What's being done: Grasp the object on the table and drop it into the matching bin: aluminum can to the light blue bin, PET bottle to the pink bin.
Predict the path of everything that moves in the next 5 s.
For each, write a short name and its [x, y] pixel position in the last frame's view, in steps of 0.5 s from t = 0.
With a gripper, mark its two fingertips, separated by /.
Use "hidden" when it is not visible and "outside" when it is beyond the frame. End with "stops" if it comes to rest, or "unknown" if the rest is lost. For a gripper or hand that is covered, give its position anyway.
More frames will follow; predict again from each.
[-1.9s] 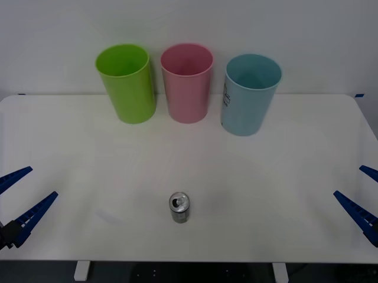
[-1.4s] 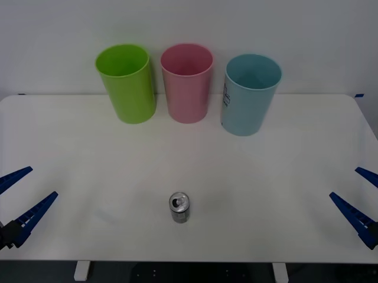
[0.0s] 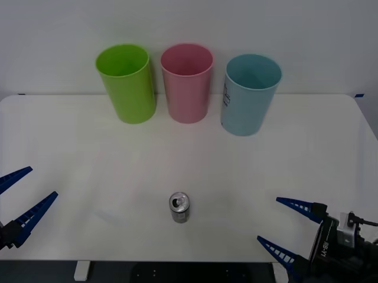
black and silver aluminum can: [180, 208] [180, 208] [180, 208] [180, 208] [180, 208] [180, 208] [180, 208] [180, 208] [179, 208] [185, 202] [200, 187]
robot's right gripper: [262, 236]/[279, 201] [238, 236]/[256, 202] [216, 230]/[234, 197] [198, 228]/[218, 196] [181, 225]/[202, 195] [168, 223]/[191, 193] [160, 221]/[184, 192] [164, 216]/[179, 197] [170, 206]/[172, 204] [176, 197]/[178, 196] [190, 181]/[191, 180]

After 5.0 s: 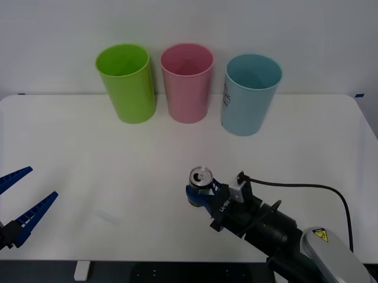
black and silver aluminum can: [200, 187] [222, 160] [258, 129] [283, 95] [296, 64] [290, 48] [275, 40] [268, 40] hidden hidden hidden
robot's right gripper: [190, 181]/[191, 180] [212, 153]/[213, 152] [245, 120]/[247, 119] [272, 86]/[273, 85] [284, 56]/[286, 56] [281, 41]/[282, 40] [266, 34]/[268, 34] [259, 34]/[260, 33] [249, 35]/[268, 31] [244, 34]/[274, 29] [247, 38]/[276, 31]

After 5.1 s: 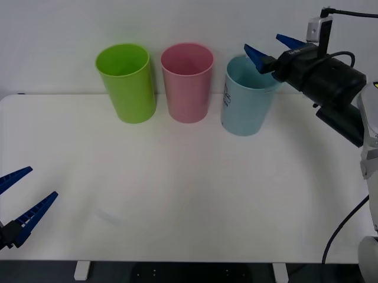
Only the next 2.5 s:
robot's right gripper: [247, 45]/[276, 37] [257, 77]/[285, 62] [271, 118]/[294, 95] [289, 161]/[308, 132] [299, 196]/[315, 161] [304, 216]/[315, 180]

